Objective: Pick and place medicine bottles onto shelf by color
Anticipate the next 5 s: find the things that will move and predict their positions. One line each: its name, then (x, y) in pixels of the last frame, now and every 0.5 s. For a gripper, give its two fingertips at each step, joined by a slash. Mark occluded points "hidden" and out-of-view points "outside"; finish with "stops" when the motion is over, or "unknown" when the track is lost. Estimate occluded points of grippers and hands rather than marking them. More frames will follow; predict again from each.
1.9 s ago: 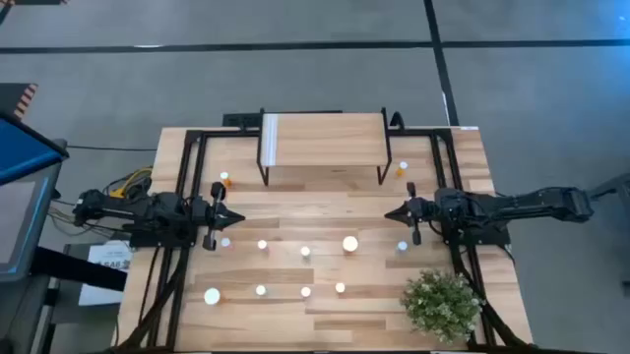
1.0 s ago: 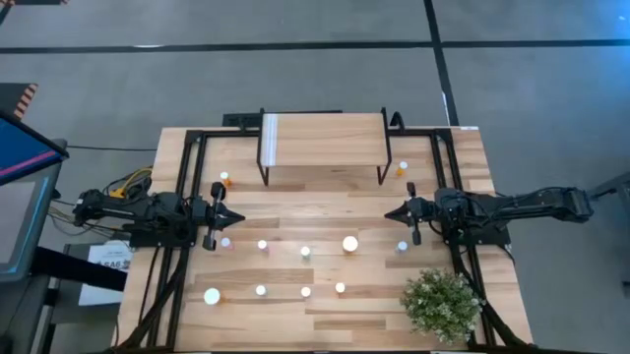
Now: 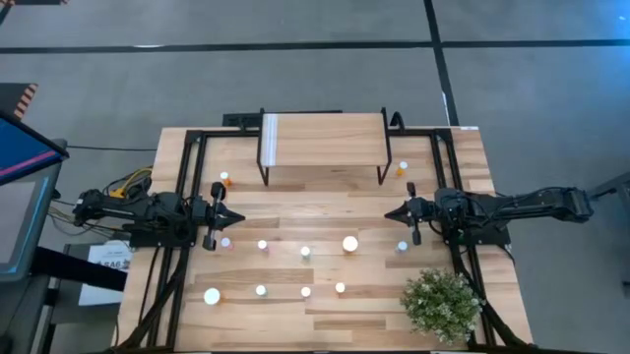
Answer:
robot's left gripper: (245, 219)/(245, 219) (245, 219)/(245, 219) (245, 219)/(245, 219) (245, 219)/(245, 219) (245, 219)/(245, 219) (245, 219)/(245, 219) (245, 215)/(245, 215) (244, 199)/(244, 199) (231, 186)/(231, 186) (229, 177)/(232, 180) (222, 173)/(231, 179)

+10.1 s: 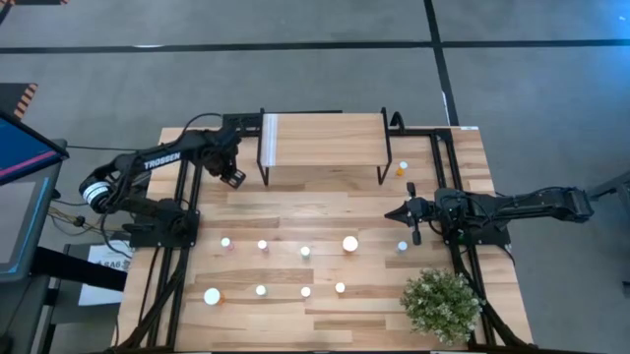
robot's left gripper: (225, 173)/(229, 176) (221, 153)/(226, 157) (231, 133)/(237, 136) (256, 119)/(261, 122) (274, 119)/(278, 123) stops

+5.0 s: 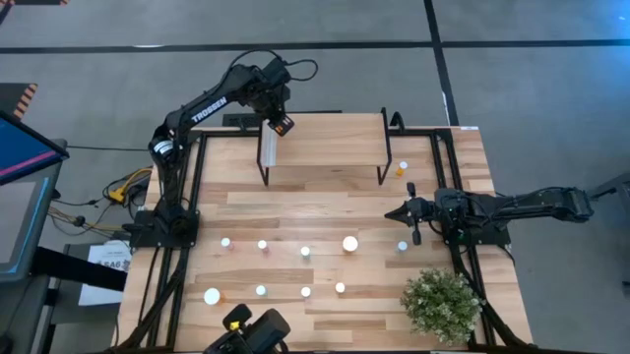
robot's left gripper: (274, 120)/(279, 125) (276, 126)/(281, 131) (274, 124)/(282, 133) (269, 108)/(279, 119) (273, 104)/(282, 117) (267, 143)/(274, 158) (267, 198)/(269, 213) (272, 217)/(272, 230) stops

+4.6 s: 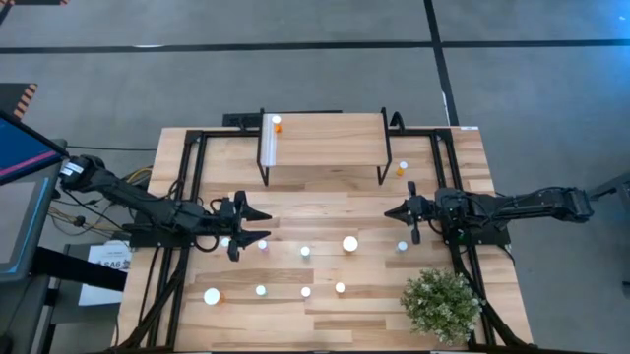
robot's left gripper: (272, 218)/(271, 232) (272, 218)/(271, 232) (272, 221)/(270, 236) (271, 223)/(268, 238) (269, 223)/(266, 239) (262, 220)/(258, 236) (253, 216)/(249, 231) (254, 217)/(250, 232) (254, 217)/(250, 232) (254, 212)/(251, 227) (254, 212)/(250, 226)
robot's right gripper: (385, 215)/(385, 214) (384, 215)/(384, 213) (383, 207)/(383, 206) (384, 205)/(384, 203) (384, 213)/(383, 208) (377, 210)/(377, 204) (377, 200)/(378, 194) (380, 195)/(382, 189) (391, 185)/(393, 180) (401, 176)/(405, 173) (404, 170)/(413, 165)

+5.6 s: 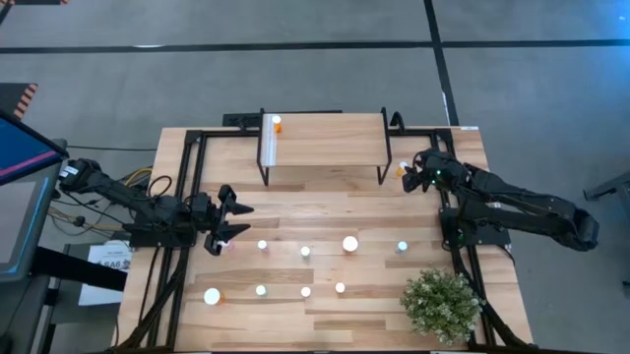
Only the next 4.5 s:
orange pill bottle with white cap: (402, 168) (402, 168) (402, 168) (402, 168) (402, 168) (402, 168) (404, 162) (408, 151) (401, 133) (380, 123)
robot's right gripper: (405, 167)/(416, 162) (403, 173)/(414, 168) (403, 167)/(414, 163) (400, 167)/(411, 163) (397, 168)/(407, 164) (398, 166)/(404, 163) (400, 163)/(406, 160) (403, 147)/(409, 144) (400, 129)/(407, 126) (375, 119)/(381, 115)

